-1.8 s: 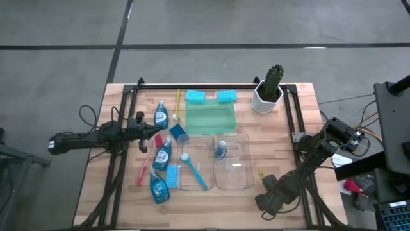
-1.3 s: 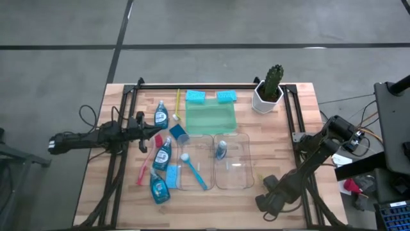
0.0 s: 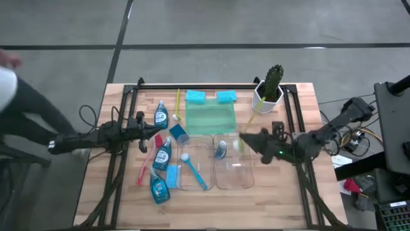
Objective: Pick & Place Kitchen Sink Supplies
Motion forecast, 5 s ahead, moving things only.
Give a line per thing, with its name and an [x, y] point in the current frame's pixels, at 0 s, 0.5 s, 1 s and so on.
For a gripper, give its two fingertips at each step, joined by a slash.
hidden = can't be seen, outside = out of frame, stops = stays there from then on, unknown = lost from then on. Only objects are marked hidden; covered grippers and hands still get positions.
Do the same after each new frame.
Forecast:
yellow dish brush: [249, 123] [219, 119] [203, 133] [191, 145] [194, 153] [195, 157] [198, 161] stops
robot's right gripper: [240, 135]/[240, 134] [211, 124]/[212, 122] [196, 140]/[197, 139] [196, 156]/[198, 155] [197, 166]/[199, 165] [195, 169]/[197, 168] [198, 174]/[200, 173] [199, 175]/[203, 174] [190, 169]/[193, 167] [183, 157]/[185, 156] [185, 134]/[186, 133]

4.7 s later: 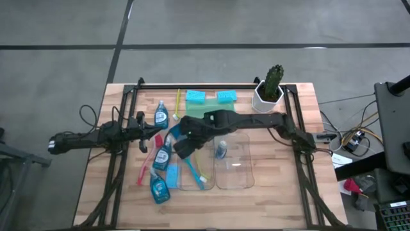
robot's right gripper: [184, 150]/[185, 149] [189, 122]/[189, 122] [205, 98]/[205, 98] [209, 95]/[210, 94] [213, 77]/[219, 76] [211, 77]/[218, 76] [209, 87]/[216, 86] [210, 90]/[216, 89] [213, 91]/[219, 90] [216, 90]/[222, 89] [219, 97]/[225, 95]

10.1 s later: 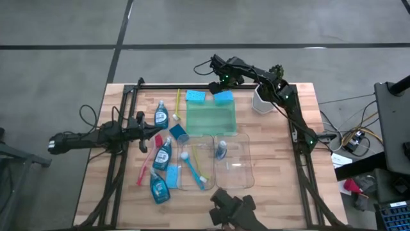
blue sponge: [224, 97] [224, 97] [223, 99] [221, 96] [217, 92] [214, 94] [211, 99] [208, 105] [209, 111] [211, 116] [212, 118]
robot's right gripper: [219, 91]/[226, 89] [224, 95]/[232, 93] [225, 99]/[232, 97] [227, 98]/[228, 98] [223, 93]/[223, 93] [216, 87]/[216, 87] [210, 89]/[210, 89] [212, 104]/[212, 104] [216, 111]/[216, 111] [216, 116]/[217, 115] [218, 118]/[218, 118]

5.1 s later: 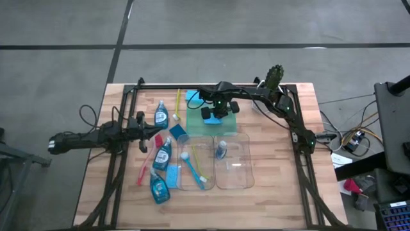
robot's right gripper: [218, 118]/[218, 118] [217, 118]/[218, 118] [208, 116]/[213, 115] [195, 102]/[200, 102] [196, 93]/[200, 94] [196, 96]/[204, 96] [200, 99]/[210, 99] [200, 97]/[209, 98] stops

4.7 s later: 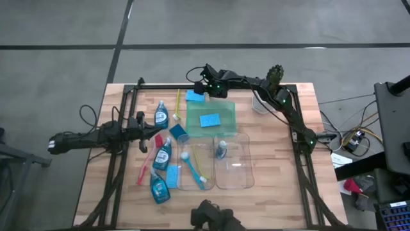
robot's right gripper: [199, 94]/[208, 96] [200, 95]/[207, 97] [203, 95]/[207, 96] [202, 93]/[206, 94] [202, 93]/[202, 93] [202, 91]/[202, 91] [201, 88]/[201, 88] [202, 88]/[202, 88] [203, 92]/[205, 92] [204, 96]/[210, 97] [204, 95]/[210, 96]

